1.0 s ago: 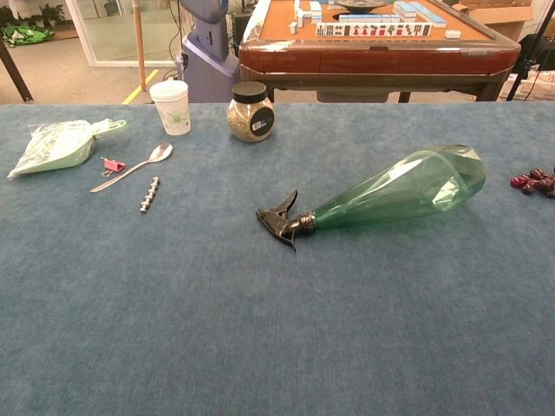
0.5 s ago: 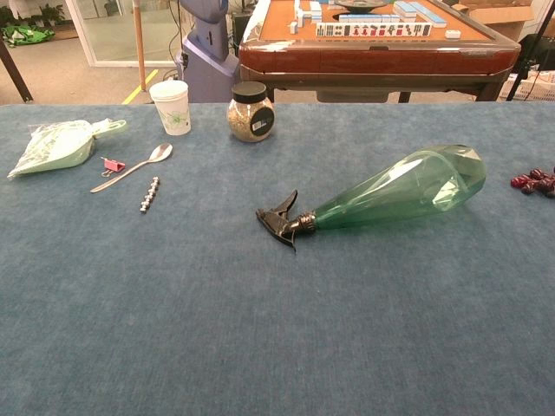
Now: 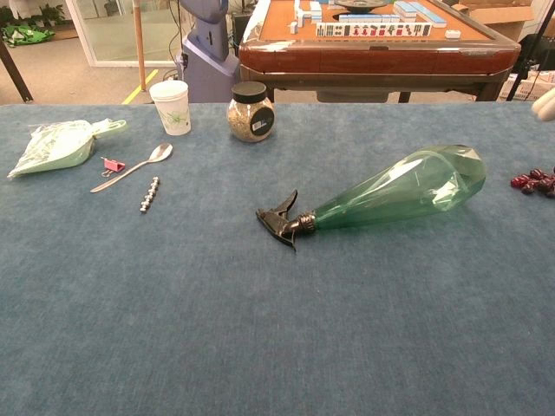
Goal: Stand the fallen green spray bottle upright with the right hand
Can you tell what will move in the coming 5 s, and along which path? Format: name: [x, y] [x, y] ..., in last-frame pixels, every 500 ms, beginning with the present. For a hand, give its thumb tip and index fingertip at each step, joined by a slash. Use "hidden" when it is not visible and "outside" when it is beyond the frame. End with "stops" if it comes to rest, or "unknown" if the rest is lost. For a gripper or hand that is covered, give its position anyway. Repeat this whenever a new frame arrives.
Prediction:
green spray bottle: [388, 194] [388, 194] [388, 194] [390, 196] [390, 192] [386, 174] [393, 136] [378, 127] [385, 132] [394, 135] [395, 134]
white five-fingered robot hand: [553, 169]/[540, 117] [455, 197]/[410, 150] [390, 217]/[337, 177] [365, 229]/[323, 200] [352, 222]/[326, 200] [345, 184]/[324, 153] [367, 107]/[367, 65] [371, 83]/[381, 45] [383, 98]/[399, 54] [397, 112]/[415, 60] [390, 113]/[386, 37]

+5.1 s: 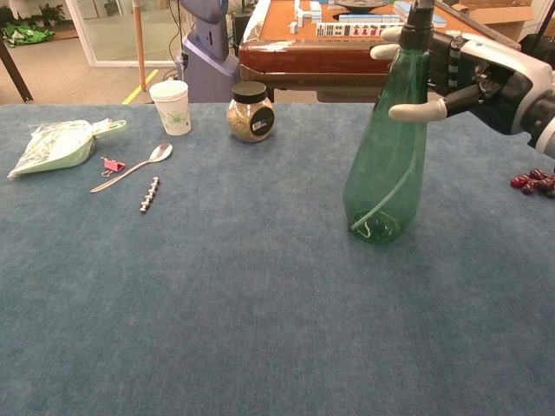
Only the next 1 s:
white five-fingered robot hand: [389, 113]/[382, 34] [531, 157]/[500, 59] outside

